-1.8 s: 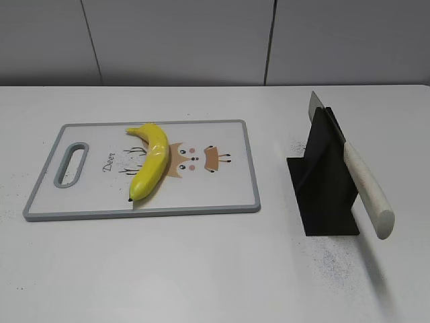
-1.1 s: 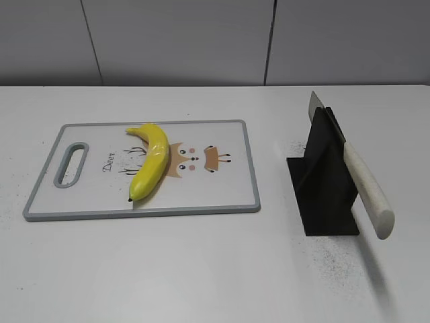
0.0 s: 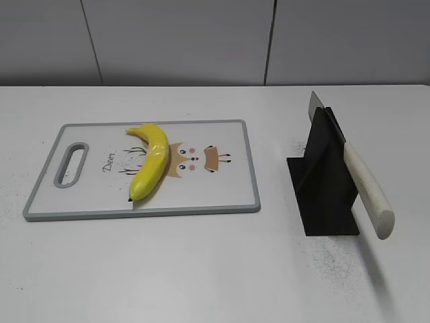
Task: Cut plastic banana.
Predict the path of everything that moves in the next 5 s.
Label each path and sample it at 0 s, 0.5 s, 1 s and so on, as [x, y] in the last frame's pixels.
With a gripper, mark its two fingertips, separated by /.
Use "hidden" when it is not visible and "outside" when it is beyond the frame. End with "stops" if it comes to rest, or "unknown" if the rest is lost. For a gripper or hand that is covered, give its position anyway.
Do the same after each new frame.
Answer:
knife with white handle: [349, 157] [349, 157] [349, 157] [349, 157] [349, 157] [351, 157] [352, 157] [361, 135] [375, 99] [350, 52] [297, 50]
robot's right gripper: outside outside outside [390, 176]/outside [353, 185]/[400, 183] [348, 206]/[386, 205] [358, 204]/[371, 205] [370, 181]/[384, 182] [388, 140]/[402, 141] [370, 80]/[383, 78] [329, 75]/[337, 70]

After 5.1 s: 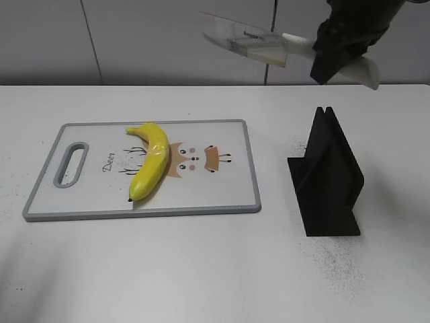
knife with white handle: [288, 50] [241, 70] [194, 90] [175, 98] [178, 98] [185, 142] [180, 127] [174, 88] [186, 74] [198, 59] [242, 30]
robot's left gripper: outside [4, 59]/[22, 88] [91, 56]/[92, 87] [111, 87]/[111, 108] [116, 101]/[116, 102] [132, 147]/[132, 148] [123, 139]/[123, 139] [103, 82]/[103, 83] [106, 62]/[107, 80] [77, 5]/[99, 34] outside
robot's right gripper: [320, 77]/[327, 72] [268, 86]/[271, 80] [234, 106]/[233, 99] [232, 108]/[231, 102] [230, 108]/[230, 101] [235, 164]/[234, 158] [229, 150]/[229, 144] [227, 96]/[228, 89] [228, 87]/[229, 79] [231, 83]/[235, 78] [257, 37]/[266, 35]

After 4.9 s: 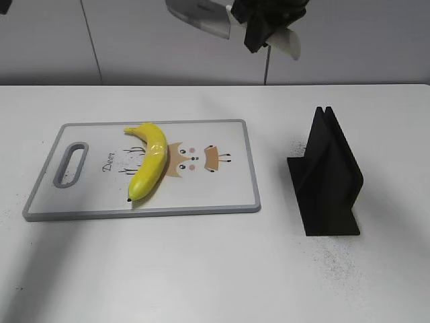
knife with white handle: [232, 24] [276, 52] [326, 82] [365, 101] [371, 111] [357, 136] [349, 147] [348, 150] stops
robot's left gripper: outside/[8, 8] outside outside outside stops
robot's right gripper: [253, 47]/[261, 43] [280, 63]/[291, 62] [346, 122]/[359, 122] [375, 128]/[391, 128] [376, 139]/[391, 139] [361, 165]/[375, 164] [348, 176]/[370, 175] [352, 170]/[405, 163] outside outside outside

